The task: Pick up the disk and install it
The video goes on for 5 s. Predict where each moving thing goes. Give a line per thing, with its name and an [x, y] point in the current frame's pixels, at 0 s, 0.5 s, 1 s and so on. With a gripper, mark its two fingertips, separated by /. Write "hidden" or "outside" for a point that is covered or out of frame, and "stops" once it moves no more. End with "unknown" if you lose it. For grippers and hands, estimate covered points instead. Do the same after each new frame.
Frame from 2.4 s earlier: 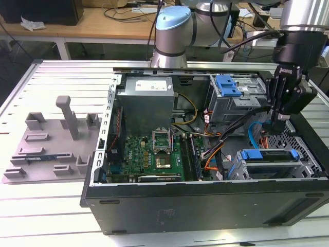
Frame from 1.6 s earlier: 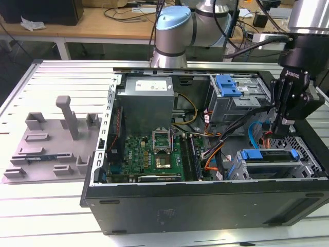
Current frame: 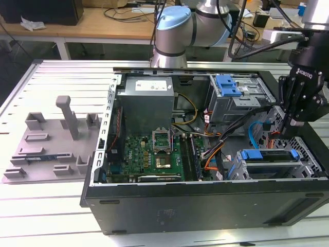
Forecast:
gripper: [287, 132]/[289, 134] [286, 133]/[288, 135] [286, 135]/[287, 137] [285, 137]/[287, 140] stops

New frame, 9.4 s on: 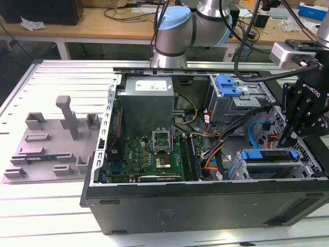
gripper: [286, 141]/[288, 143] [286, 141]/[288, 143] [286, 141]/[288, 144] [286, 142]/[287, 144] [285, 142]/[287, 145] [285, 143]/[287, 145] [285, 144]/[286, 146] [284, 144]/[286, 147] [283, 146]/[285, 148] stops

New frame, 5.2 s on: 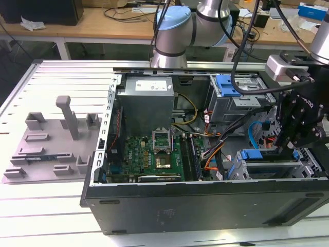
gripper: [281, 146]/[285, 152] [282, 141]/[287, 149] [284, 136]/[289, 144] [284, 136]/[289, 143] [284, 136]/[289, 143] [284, 136]/[289, 143] [284, 133]/[289, 140] [282, 126]/[288, 132] [283, 123]/[288, 129] [282, 122]/[288, 128] [281, 120]/[286, 124]

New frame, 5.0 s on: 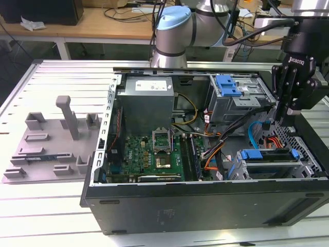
gripper: [281, 120]/[286, 124] [279, 120]/[284, 124] [276, 120]/[281, 124] [271, 120]/[277, 125] [269, 120]/[274, 125] [266, 121]/[271, 126] [266, 122]/[271, 126] [266, 122]/[271, 126] stops

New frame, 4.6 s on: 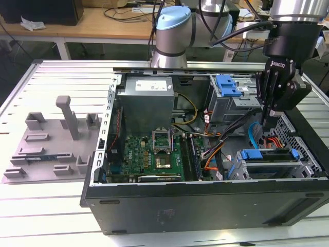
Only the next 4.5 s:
blue SATA data cable: [256, 132] [256, 133] [256, 133] [256, 134] [256, 135] [257, 136] [258, 136] stops
gripper: [266, 124]/[270, 126] [267, 125]/[269, 126] [267, 125]/[269, 126] [268, 128]/[270, 130] [268, 130]/[270, 131] [270, 133]/[271, 134] [272, 133]/[274, 135] [272, 131]/[274, 133] [275, 137]/[276, 140] [276, 140]/[278, 143]

